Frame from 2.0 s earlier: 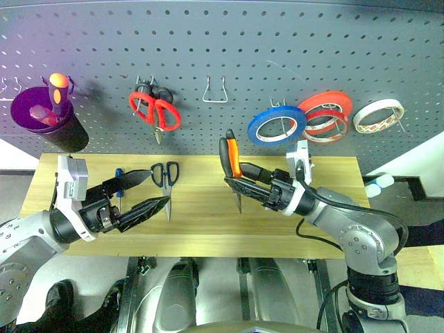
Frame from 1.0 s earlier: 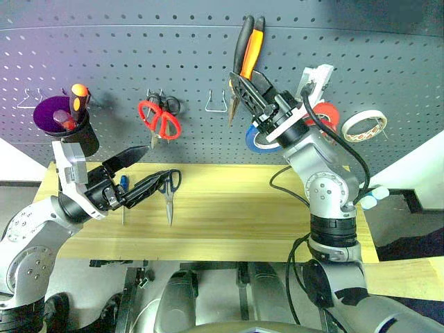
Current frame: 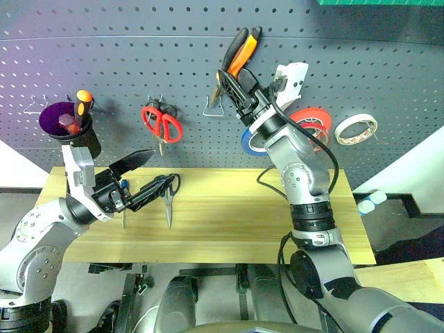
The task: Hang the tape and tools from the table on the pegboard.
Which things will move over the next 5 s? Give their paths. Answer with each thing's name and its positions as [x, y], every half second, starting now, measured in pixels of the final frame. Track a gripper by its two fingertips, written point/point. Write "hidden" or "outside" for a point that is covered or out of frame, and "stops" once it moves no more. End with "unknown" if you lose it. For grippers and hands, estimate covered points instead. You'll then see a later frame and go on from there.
orange and black pliers: [235, 65] [226, 78] [216, 91] [213, 94] [212, 96] [212, 96] [212, 96] [210, 96] [206, 95] [205, 89] [204, 84]
blue screwdriver: [124, 198] [124, 198] [124, 198] [123, 198] [123, 197] [123, 197] [122, 198] [121, 198] [118, 198] [115, 196] [113, 195]
left gripper: [155, 150]/[175, 176] [156, 151]/[176, 177] [157, 152]/[177, 177] [156, 154]/[176, 179] [156, 156]/[175, 181] [156, 157]/[175, 182] [156, 155]/[175, 180] [154, 159]/[174, 181] [149, 181]/[175, 192] [132, 206]/[162, 206] [136, 204]/[168, 203]
right gripper: [218, 69]/[237, 68] [211, 85]/[230, 81] [205, 102]/[223, 93] [200, 108]/[224, 97] [195, 113]/[227, 99] [197, 101]/[229, 84] [195, 99]/[225, 75] [209, 156]/[226, 123] [249, 202]/[250, 163] [258, 206]/[256, 166] [258, 205]/[255, 165]

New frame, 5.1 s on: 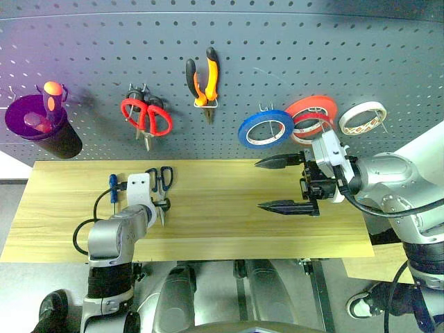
orange and black pliers: [204, 83] [202, 80] [201, 79] [200, 78] [197, 77] [192, 77] stops
blue-handled scissors: [160, 190] [159, 189] [158, 188] [159, 187] [160, 186] [157, 192] [155, 201] [160, 195] [161, 185] [151, 178] [135, 171]
left gripper: [137, 203]/[169, 203] [144, 202]/[175, 202] [147, 199]/[176, 199] [151, 196]/[175, 196] [158, 194]/[165, 194] [154, 201]/[161, 202] [150, 209]/[156, 211] [153, 201]/[159, 204] [154, 188]/[160, 191] [145, 179]/[153, 183] [132, 175]/[142, 179]
right gripper: [257, 205]/[255, 164] [257, 202]/[255, 162] [259, 198]/[258, 155] [259, 196]/[259, 155] [260, 194]/[259, 153] [264, 193]/[263, 153] [278, 190]/[275, 150] [290, 188]/[283, 145] [305, 195]/[292, 148] [314, 188]/[299, 143] [322, 177]/[306, 134]

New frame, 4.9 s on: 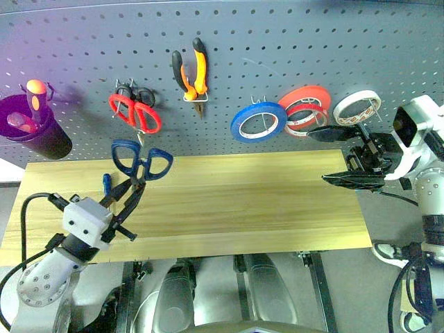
blue-handled scissors: [139, 175] [120, 154] [138, 136] [137, 138] [143, 134] [142, 131] [141, 128] stops
left gripper: [135, 178]/[144, 182] [120, 162]/[131, 166] [135, 148]/[148, 153] [135, 150]/[147, 154] [141, 147]/[151, 151] [130, 154]/[146, 158] [117, 168]/[141, 174] [96, 186]/[128, 189] [85, 187]/[117, 185] [89, 187]/[119, 186] [95, 189]/[120, 188]
right gripper: [322, 177]/[306, 134] [321, 180]/[307, 136] [318, 181]/[305, 137] [314, 180]/[303, 137] [312, 180]/[302, 137] [311, 181]/[301, 138] [311, 184]/[300, 139] [309, 187]/[297, 142] [292, 200]/[280, 158] stops

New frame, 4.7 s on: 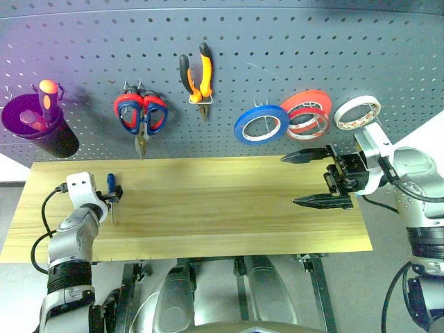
orange and black pliers: [198, 80] [198, 79] [199, 78] [200, 78] [202, 78] [202, 78] [203, 79] [211, 84] [217, 91] stops
blue-handled scissors: [142, 126] [141, 125] [140, 125] [139, 125] [138, 126] [140, 126] [142, 126] [152, 128] [163, 130] stops
blue screwdriver: [112, 194] [111, 193] [112, 192] [113, 191] [114, 190] [119, 186] [124, 181] [112, 172] [88, 144] [69, 94] [42, 60]
left gripper: [92, 188]/[120, 187] [98, 190]/[120, 189] [102, 191]/[119, 190] [106, 192]/[120, 191] [110, 193]/[120, 192] [115, 189]/[126, 189] [120, 181]/[131, 183] [106, 169]/[119, 171] [81, 142]/[97, 144] [60, 93]/[79, 96] [31, 63]/[52, 67]
right gripper: [292, 201]/[281, 160] [292, 200]/[281, 159] [289, 200]/[279, 159] [284, 201]/[276, 161] [279, 201]/[272, 162] [276, 198]/[270, 160] [277, 190]/[271, 154] [275, 184]/[269, 149] [272, 183]/[267, 148] stops

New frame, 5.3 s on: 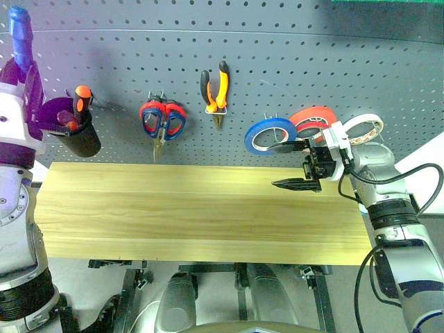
blue screwdriver: [25, 53] [36, 57] [39, 62] [32, 55] [17, 53] [25, 65] [43, 73] [43, 85] [44, 89] [49, 96] [60, 111]
left gripper: [14, 58]/[35, 62] [26, 61]/[45, 64] [31, 66]/[48, 68] [24, 62]/[43, 63] [10, 62]/[30, 60] [19, 71]/[36, 71] [36, 78]/[53, 78] [37, 92]/[52, 92] [37, 94]/[53, 94] [35, 94]/[57, 95] [17, 87]/[69, 87]
right gripper: [271, 183]/[267, 148] [272, 184]/[268, 150] [273, 184]/[270, 150] [273, 184]/[271, 149] [273, 185]/[271, 149] [273, 184]/[271, 149] [273, 183]/[271, 149] [276, 178]/[273, 143] [293, 160]/[282, 121] [291, 162]/[282, 122] [289, 163]/[280, 123]

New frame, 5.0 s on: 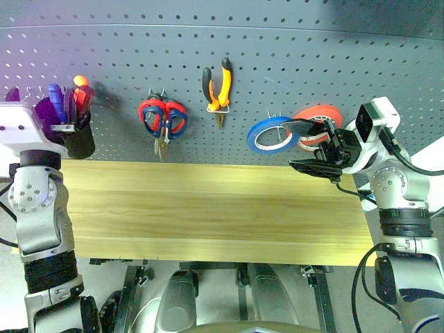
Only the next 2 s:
left gripper: [17, 87]/[69, 87] [17, 46]/[80, 54] [107, 60]/[157, 79] [147, 94]/[187, 116] [186, 132]/[215, 155]

